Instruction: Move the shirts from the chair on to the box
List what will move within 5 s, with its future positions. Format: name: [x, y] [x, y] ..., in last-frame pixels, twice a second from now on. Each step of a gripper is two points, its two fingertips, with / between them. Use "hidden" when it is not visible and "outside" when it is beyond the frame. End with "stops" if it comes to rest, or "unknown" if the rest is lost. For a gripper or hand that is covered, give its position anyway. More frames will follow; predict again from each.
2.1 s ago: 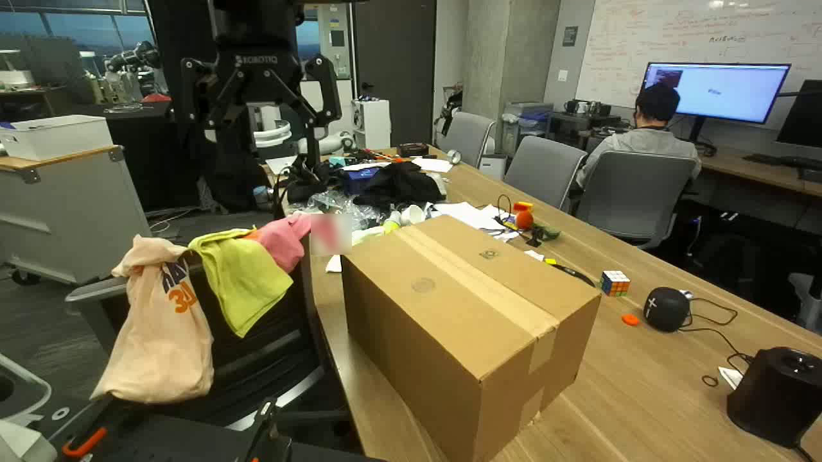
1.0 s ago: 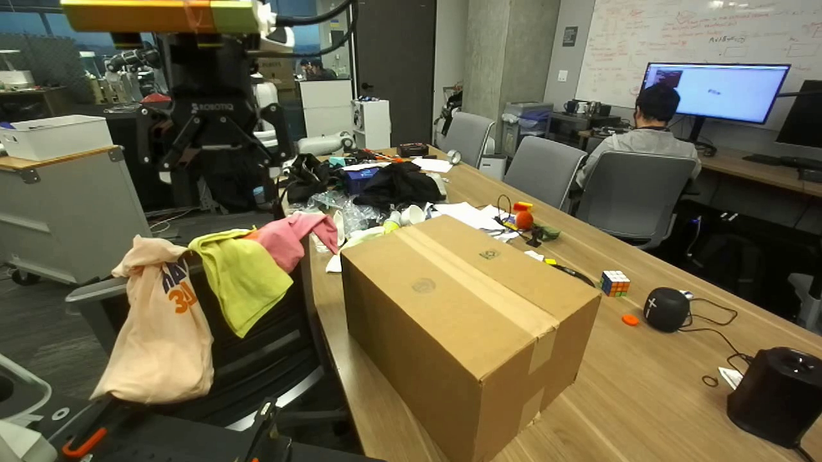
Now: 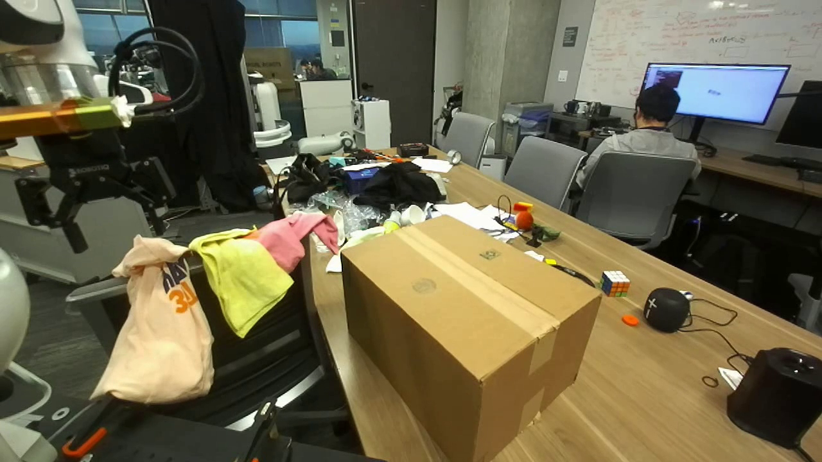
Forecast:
peach printed shirt: [158, 326] [158, 326] [158, 326] [158, 326] [157, 325] [153, 300] [153, 238] [187, 189] [253, 152] [356, 127] [428, 153]
gripper: [162, 232]/[89, 249] [145, 237]/[82, 255] [144, 233]/[88, 250] [158, 250]/[112, 266] [151, 260]/[134, 267] [139, 231]/[135, 232] [131, 144]/[129, 144] [184, 69]/[181, 70] [258, 23]/[255, 24] outside [425, 12]/[422, 14]

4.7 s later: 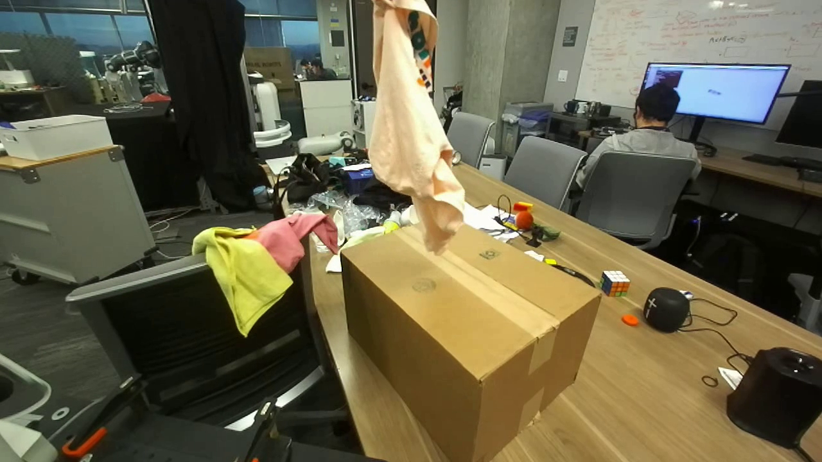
peach printed shirt: [412, 118] [443, 183] [473, 248] [497, 300] stops
gripper: outside [447, 25]/[445, 27] [499, 24]/[494, 29] [489, 23]/[464, 50] [408, 91]/[370, 120] [295, 172]/[251, 195] [203, 206]/[153, 228] [170, 215]/[120, 232] [163, 237]/[113, 250] [167, 233]/[120, 249] [201, 206]/[162, 226]

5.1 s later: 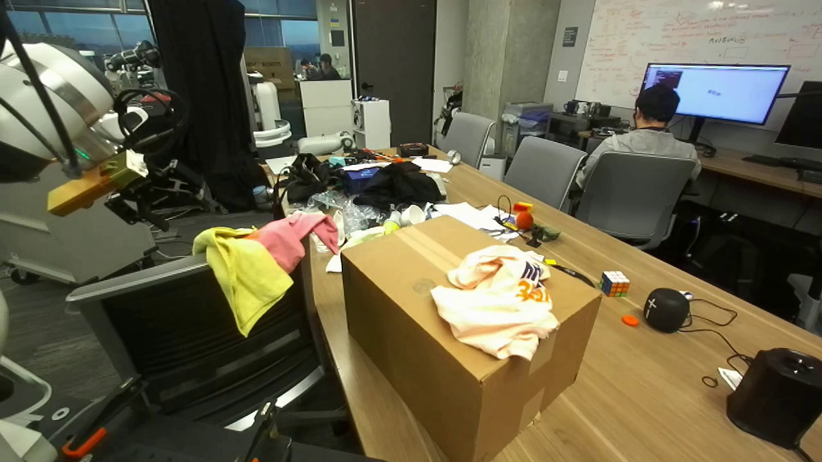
yellow cloth: [244, 275] [245, 275] [253, 274] [253, 266] [232, 226] [262, 195] [331, 178] [400, 162] [454, 158] [472, 166] [457, 272]
gripper: [205, 206]/[167, 226] [234, 220]/[201, 243] [237, 231]/[222, 242] [228, 228]/[224, 231] [212, 179]/[207, 181] [217, 133]/[213, 136] [315, 131]/[312, 133] [396, 113]/[393, 115] [456, 107]/[454, 110] [480, 108]/[477, 111] [473, 122]/[460, 138]

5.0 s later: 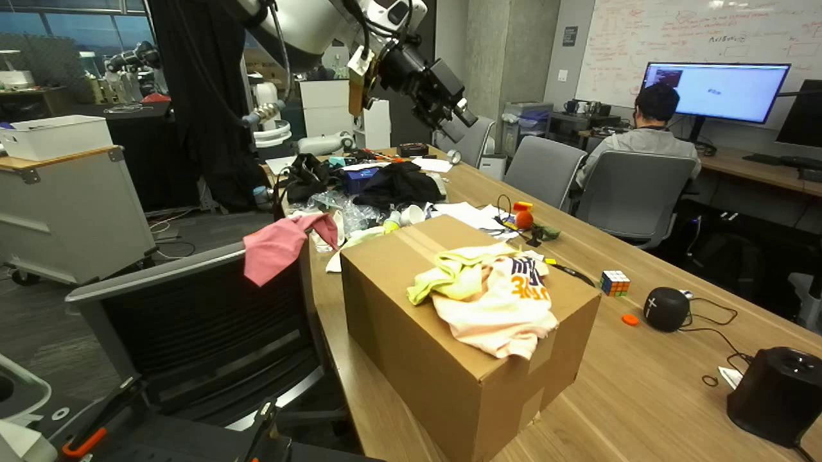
pink cloth: [288, 244] [288, 244] [288, 244] [288, 244] [288, 244] [288, 244] [288, 244] [288, 244] [291, 241] [292, 235] [291, 219]
gripper: [473, 122]/[460, 138] [418, 143]/[393, 162] [311, 169]/[282, 186] [236, 194]/[198, 206] [238, 201]/[198, 215] [254, 216]/[218, 228] [271, 214]/[238, 224] [289, 216]/[259, 227] [295, 225]/[272, 234] [290, 225]/[283, 227] [289, 206]/[284, 208]

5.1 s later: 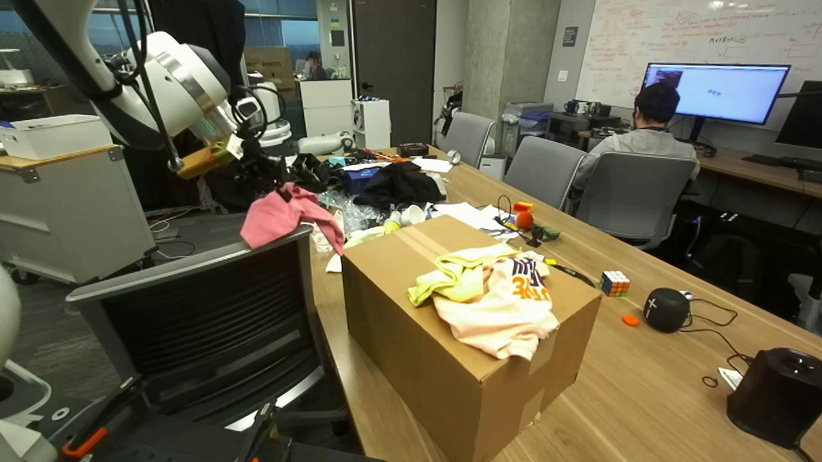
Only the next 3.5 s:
pink cloth: [290, 217] [296, 183] [322, 181] [394, 151] [427, 204] [434, 262] stops
gripper: [288, 199]/[283, 201] [288, 154]/[283, 156] [326, 143]/[322, 146] [394, 112]/[390, 114] [437, 97]/[433, 101] [439, 98]/[420, 112] [404, 129]/[369, 145] [371, 129]/[323, 140]

